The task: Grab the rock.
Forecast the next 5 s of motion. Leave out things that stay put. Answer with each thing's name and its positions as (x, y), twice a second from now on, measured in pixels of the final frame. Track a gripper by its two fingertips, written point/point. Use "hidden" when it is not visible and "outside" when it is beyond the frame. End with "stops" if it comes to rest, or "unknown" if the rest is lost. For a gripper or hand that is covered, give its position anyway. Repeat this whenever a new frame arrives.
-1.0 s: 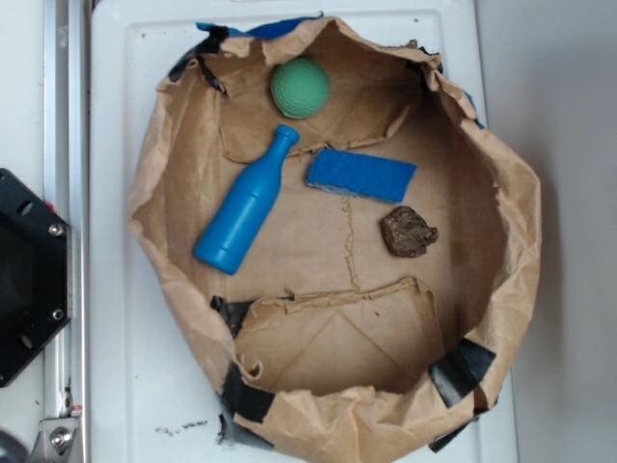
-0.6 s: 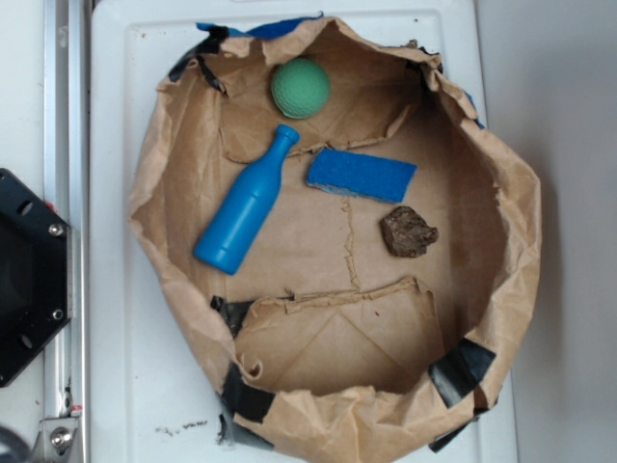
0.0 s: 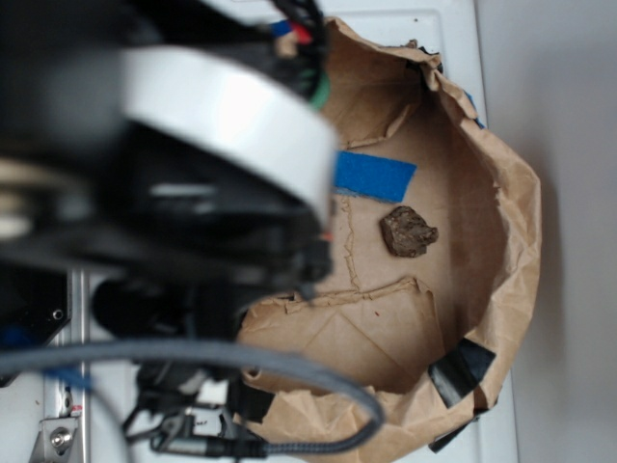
black robot gripper: (178, 217)/(270, 241) (251, 182)/(327, 221) (275, 176)/(345, 215) (326, 174)/(388, 211) (341, 210)/(400, 246) (343, 262)/(401, 297) (354, 251)/(413, 286) (343, 222)/(403, 257) (333, 193)/(393, 228) (358, 194)/(416, 227) (376, 207)/(432, 241)

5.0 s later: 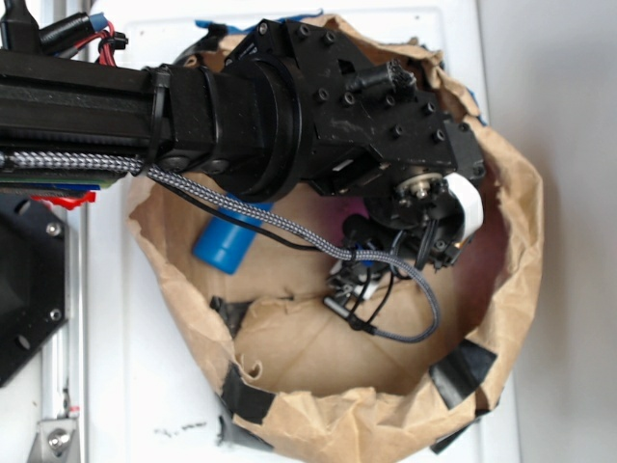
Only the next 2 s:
black robot gripper: (376, 207)/(432, 241) (383, 214)/(428, 242) (386, 218)/(424, 243) (328, 167)/(374, 183) (299, 121)/(351, 125)

